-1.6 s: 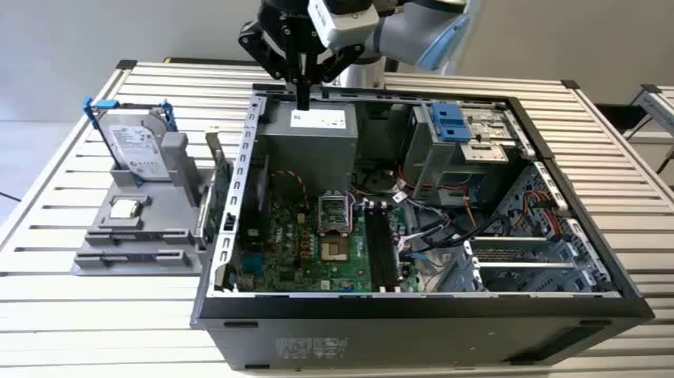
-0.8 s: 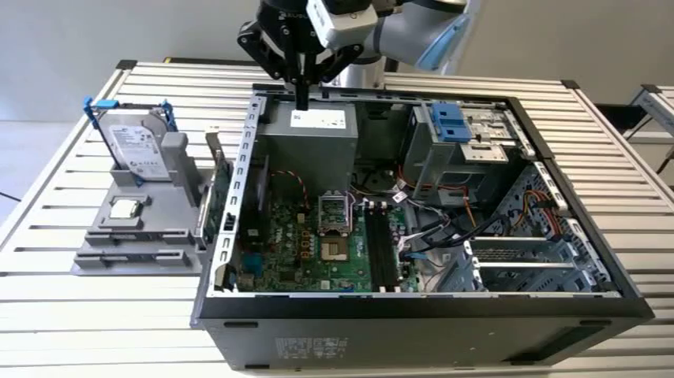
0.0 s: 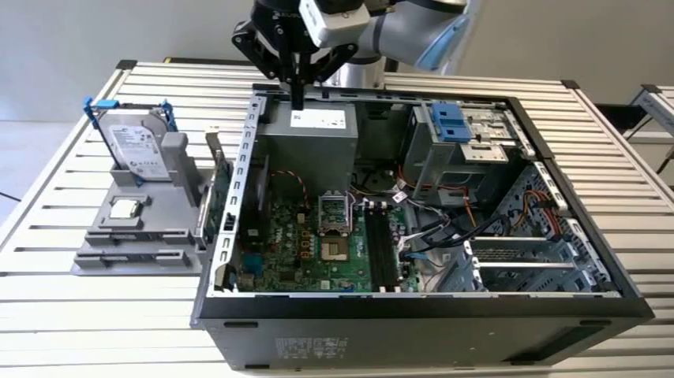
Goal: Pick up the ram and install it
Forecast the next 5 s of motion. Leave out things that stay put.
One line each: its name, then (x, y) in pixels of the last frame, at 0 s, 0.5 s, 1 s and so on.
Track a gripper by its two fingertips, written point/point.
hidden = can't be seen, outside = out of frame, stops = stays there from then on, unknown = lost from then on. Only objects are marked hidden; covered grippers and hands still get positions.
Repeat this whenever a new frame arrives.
gripper: (300, 106)/(300, 106) (295, 105)/(295, 105) (289, 105)/(289, 105) (282, 105)/(282, 105) (276, 105)/(276, 105) (269, 105)/(269, 105) (262, 105)/(262, 105) (256, 105)/(256, 105) (248, 104)/(248, 104) (241, 104)/(241, 104) (235, 104)/(235, 104)

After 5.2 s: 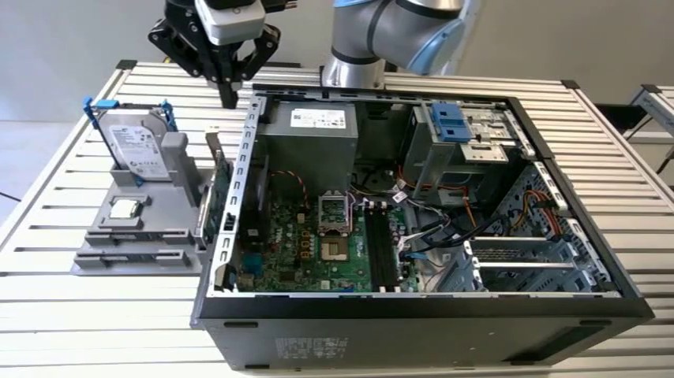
gripper: (232, 104)/(232, 104) (227, 104)/(227, 104) (221, 104)/(221, 104) (215, 104)/(215, 104) (208, 104)/(208, 104) (199, 103)/(199, 103) (190, 103)/(190, 103) (180, 103)/(180, 103) (169, 103)/(169, 103) (158, 103)/(158, 103) (147, 103)/(147, 103)

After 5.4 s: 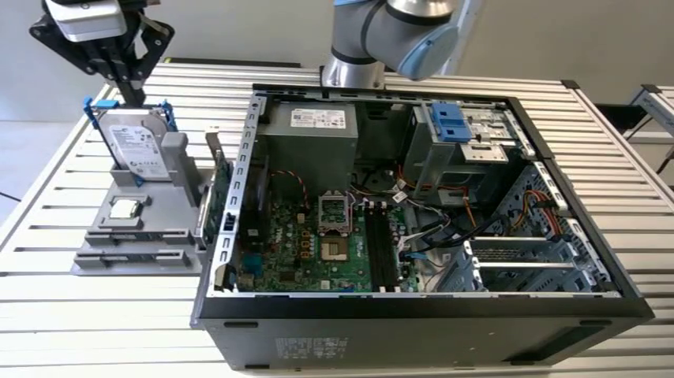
gripper: (138, 103)/(138, 103) (129, 103)/(129, 103) (120, 103)/(120, 103) (112, 103)/(112, 103) (105, 103)/(105, 103) (101, 103)/(101, 103) (99, 103)/(99, 103) (99, 103)/(99, 103) (98, 104)/(98, 104) (94, 110)/(94, 110) (91, 116)/(91, 116)

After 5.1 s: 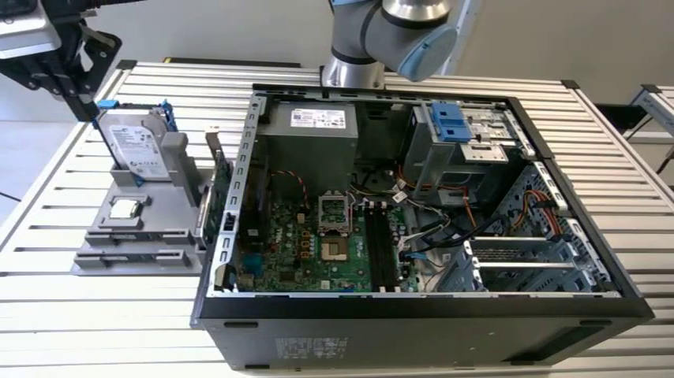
gripper: (90, 117)/(90, 117) (86, 123)/(86, 123) (82, 130)/(82, 130) (78, 135)/(78, 135) (75, 140)/(75, 140) (73, 144)/(73, 144) stops

